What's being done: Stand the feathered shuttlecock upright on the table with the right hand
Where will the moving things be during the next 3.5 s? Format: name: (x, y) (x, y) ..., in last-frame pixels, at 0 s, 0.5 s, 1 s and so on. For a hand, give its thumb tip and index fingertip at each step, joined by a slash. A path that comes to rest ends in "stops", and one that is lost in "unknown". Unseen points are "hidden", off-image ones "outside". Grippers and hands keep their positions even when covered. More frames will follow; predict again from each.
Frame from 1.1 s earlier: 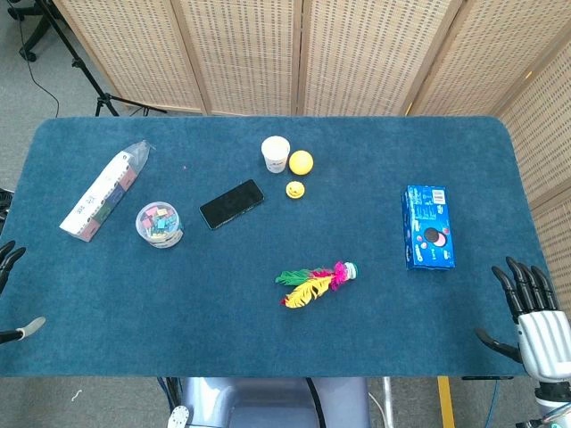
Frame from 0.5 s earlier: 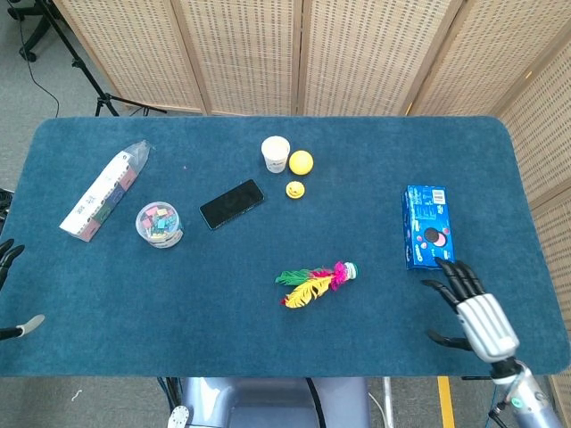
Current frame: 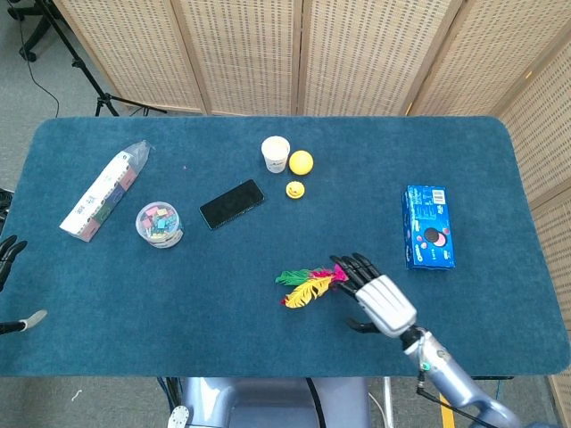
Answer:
feathered shuttlecock: (317, 282) (317, 282) (317, 282) (317, 282) (314, 282) (302, 285) (288, 281) (287, 286)
right hand: (346, 320)/(333, 282) (317, 316)/(301, 280) (309, 301)/(296, 272) (308, 297)/(302, 284) (304, 292)/(301, 284) (298, 285)/(295, 279) (299, 284)/(297, 272) (305, 291)/(303, 276)

